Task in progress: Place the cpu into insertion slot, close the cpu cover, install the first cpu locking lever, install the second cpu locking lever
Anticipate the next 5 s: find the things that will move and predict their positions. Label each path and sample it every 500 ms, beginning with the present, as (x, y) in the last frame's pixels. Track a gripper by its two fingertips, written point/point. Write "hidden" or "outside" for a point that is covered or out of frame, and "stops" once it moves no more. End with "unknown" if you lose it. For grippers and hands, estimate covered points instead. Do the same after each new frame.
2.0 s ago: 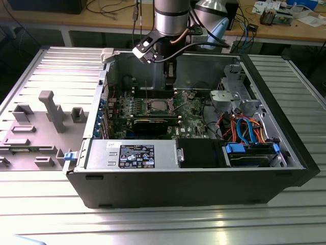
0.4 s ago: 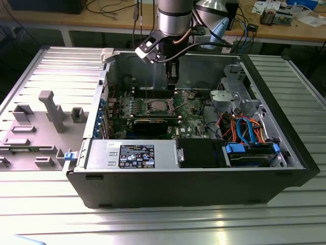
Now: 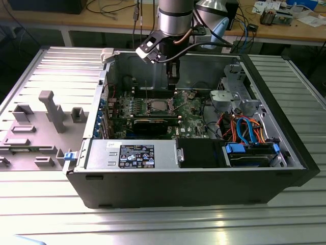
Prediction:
gripper: (171, 90)/(171, 89) (172, 90)/(172, 89) (172, 90)/(172, 89) (173, 90)/(173, 89) (174, 90)/(174, 90) (175, 90)/(175, 90) (176, 90)/(176, 90) (177, 90)/(177, 90) stops

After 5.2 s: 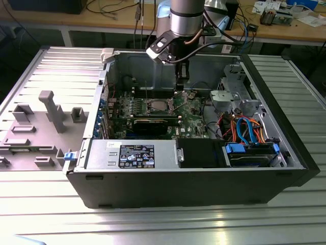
gripper: (179, 90)/(179, 90) (180, 90)/(180, 90) (180, 90)/(180, 90) (181, 90)/(181, 90) (183, 90)/(183, 90) (184, 90)/(184, 90) stops

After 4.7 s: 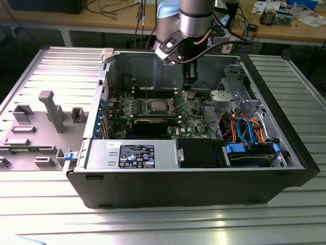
gripper: (186, 90)/(186, 90) (187, 90)/(186, 90) (190, 91)/(190, 91) (191, 93)/(191, 93) (192, 94)/(192, 94) (192, 95)/(192, 95) (192, 97)/(192, 97) stops

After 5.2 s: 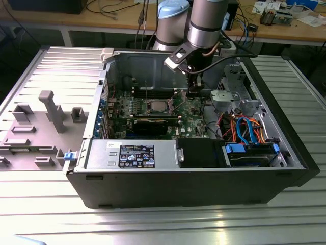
gripper: (190, 97)/(190, 97) (188, 97)/(188, 97) (188, 97)/(188, 97) (186, 97)/(186, 97) (186, 97)/(186, 97) (186, 97)/(186, 97) (186, 97)/(185, 97) (185, 97)/(185, 97) stops

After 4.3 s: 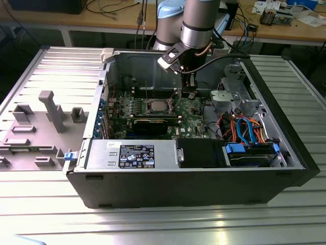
metal CPU socket cover: (175, 99) (174, 99) (174, 99) (173, 98) (173, 98) (172, 98) (172, 98) (171, 98) (169, 99) (161, 105) (159, 106)
gripper: (184, 97)/(184, 97) (183, 97)/(183, 97) (182, 97)/(182, 97) (180, 97)/(180, 97) (178, 97)/(178, 97) (177, 97)/(177, 97) (177, 97)/(177, 97) (176, 97)/(176, 97) (175, 97)/(175, 96) stops

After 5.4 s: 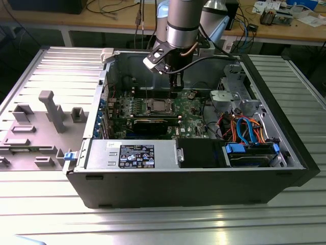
gripper: (173, 97)/(173, 97) (172, 97)/(172, 97) (171, 98)/(170, 98) (170, 98)/(170, 98) (170, 98)/(170, 98) (170, 98)/(170, 98) (169, 98)/(169, 98) (166, 99)/(166, 98) (165, 99)/(165, 99) stops

